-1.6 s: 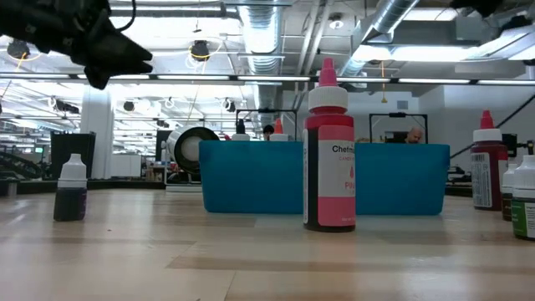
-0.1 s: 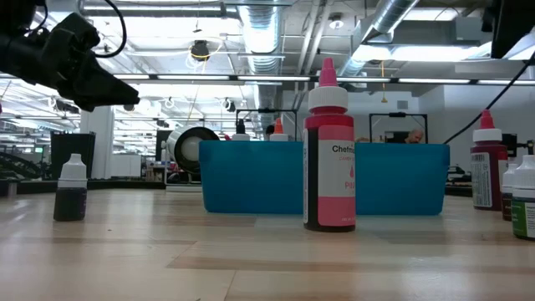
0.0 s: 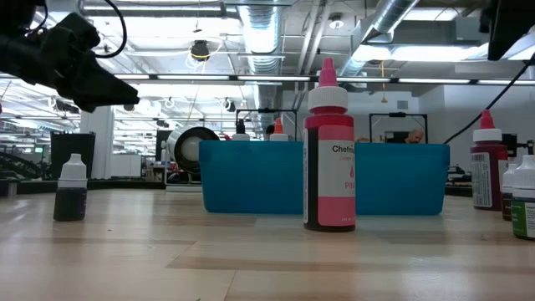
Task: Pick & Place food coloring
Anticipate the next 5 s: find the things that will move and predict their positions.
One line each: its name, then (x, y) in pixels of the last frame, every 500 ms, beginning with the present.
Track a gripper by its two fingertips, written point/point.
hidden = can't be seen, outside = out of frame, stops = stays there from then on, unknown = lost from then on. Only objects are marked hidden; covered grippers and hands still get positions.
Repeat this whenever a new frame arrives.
robot's left gripper: (139, 100)/(137, 94) (133, 98)/(126, 88) (130, 108)/(124, 98) (129, 110)/(122, 100) stops
robot's right gripper: (499, 45)/(492, 60) (490, 50)/(485, 66) (481, 77)/(481, 89) (490, 112)/(490, 112) (491, 131)/(490, 128) (474, 133)/(474, 132) (485, 131)/(485, 130) (505, 145)/(502, 141) (493, 146)/(493, 143) (493, 145)/(492, 143) (488, 138)/(488, 137)

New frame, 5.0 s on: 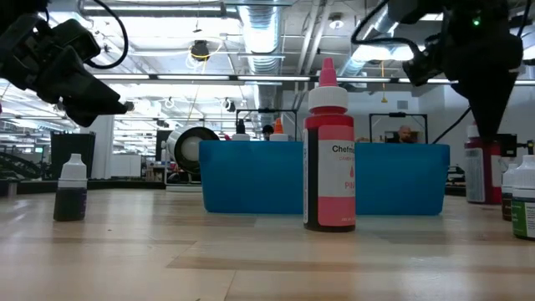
red food coloring bottle: (482, 159) (466, 123) (450, 86) (413, 70) (367, 65) (332, 62) (342, 73) hidden hidden hidden hidden
robot's left gripper: (126, 110)/(118, 100) (124, 114)/(116, 105) (124, 115)/(117, 104) (124, 115)/(117, 104) (124, 115)/(117, 104) (123, 116)/(116, 106) (122, 119)/(115, 109) (120, 123)/(113, 114) stops
robot's right gripper: (488, 138)/(488, 137) (475, 84)/(476, 86) (451, 50)/(453, 55) (431, 48)/(433, 54) (361, 43)/(365, 50) (346, 46)/(350, 53) (346, 59)/(349, 63) (327, 80)/(328, 81) (326, 91)/(327, 92) (324, 122)/(325, 121) (322, 142)/(323, 141)

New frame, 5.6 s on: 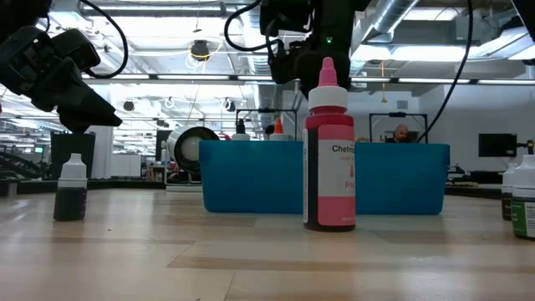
robot's right gripper: (317, 142)/(318, 142) (316, 142)/(317, 143) (317, 128)/(319, 129) (339, 77)/(338, 81) (341, 67)/(340, 69) (385, 63)/(385, 68) (456, 43)/(449, 53) outside outside outside outside

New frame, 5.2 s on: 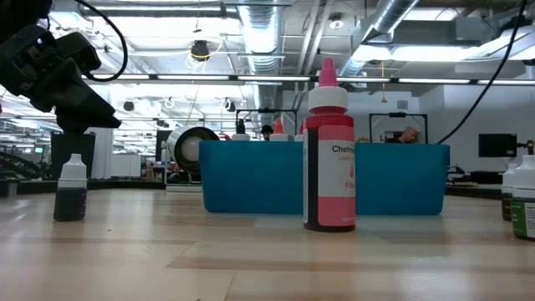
green food coloring bottle: hidden hidden hidden hidden hidden hidden (483, 65) (400, 52) (389, 60) (349, 121) hidden
robot's left gripper: (119, 125)/(113, 115) (119, 125)/(113, 115) (119, 125)/(113, 115) (118, 128)/(112, 118) (122, 128)/(118, 119) (123, 95)/(110, 83) (122, 92)/(108, 81) (118, 91)/(102, 79) (118, 91)/(102, 79) (118, 90)/(102, 78) (115, 89)/(98, 77)
robot's right gripper: outside outside outside outside outside outside (473, 8)/(465, 23) (403, 23)/(401, 33) (392, 31)/(390, 40) (351, 88)/(350, 93) (334, 128)/(334, 130)

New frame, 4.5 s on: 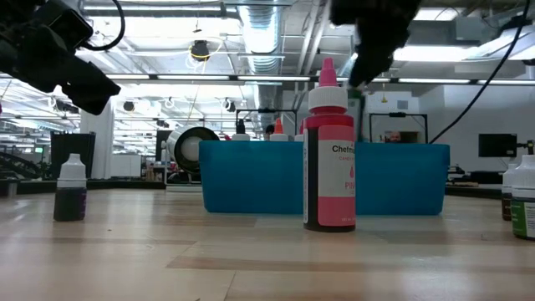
robot's left gripper: (118, 90)/(102, 78) (115, 89)/(98, 77) (115, 89)/(98, 76) (114, 88)/(95, 76) (111, 86)/(91, 72) (110, 76)/(89, 61) (113, 65)/(93, 48) (119, 54)/(102, 34) (124, 17)/outside outside outside
robot's right gripper: (351, 88)/(350, 93) (334, 128)/(334, 130) (324, 140)/(324, 141) (324, 140)/(325, 141) (329, 119)/(329, 122) (344, 56)/(343, 60) (366, 36)/(365, 40) (387, 62)/(385, 67) (421, 58)/(420, 64) (447, 65)/(445, 73) (450, 75)/(446, 84)

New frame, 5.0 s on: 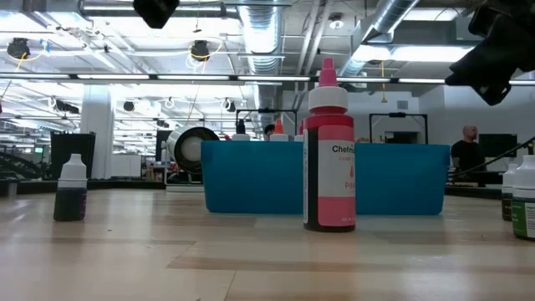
robot's left gripper: outside outside outside outside (288, 31)/outside (301, 42)/(288, 12) (300, 43)/(287, 13) (304, 54)/(298, 28) (309, 49)/(308, 28) (329, 70)/(335, 46) (324, 102)/(332, 81)
robot's right gripper: (450, 75)/(446, 84) (445, 73)/(439, 83) (442, 65)/(434, 74) (443, 77)/(437, 87) (440, 82)/(435, 92) (432, 81)/(429, 91) (431, 78)/(427, 88) (430, 77)/(427, 87) (430, 77)/(427, 87) (434, 78)/(430, 88) (436, 79)/(432, 89)

